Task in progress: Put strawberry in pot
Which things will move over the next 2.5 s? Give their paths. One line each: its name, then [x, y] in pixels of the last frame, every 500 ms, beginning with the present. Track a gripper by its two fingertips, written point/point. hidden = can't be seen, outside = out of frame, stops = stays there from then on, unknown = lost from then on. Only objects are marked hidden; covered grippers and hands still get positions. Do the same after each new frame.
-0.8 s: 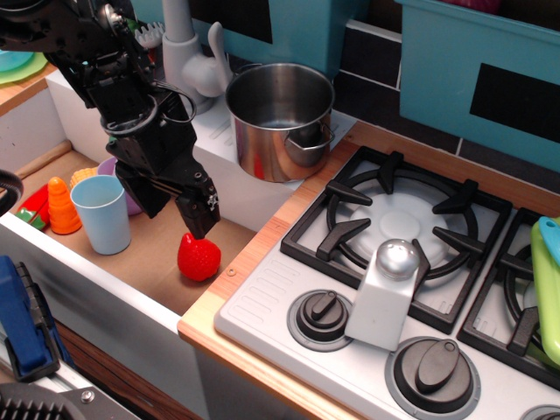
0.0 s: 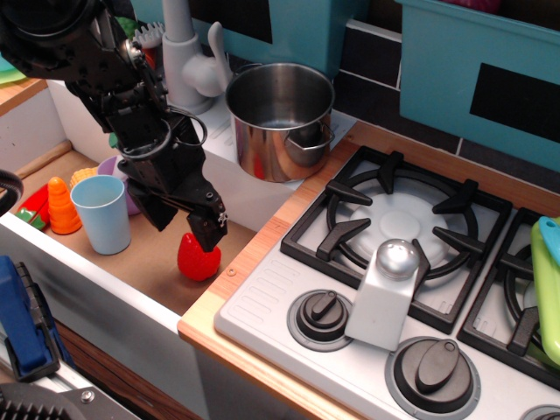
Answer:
red strawberry: [199, 257] [199, 248] [200, 240] [201, 231] [198, 173] [194, 117]
black gripper: [161, 229]/[208, 251] [166, 231]/[212, 251] [171, 233]/[215, 250] [177, 234]/[218, 250] [172, 175]/[216, 198] [166, 115]/[213, 146]

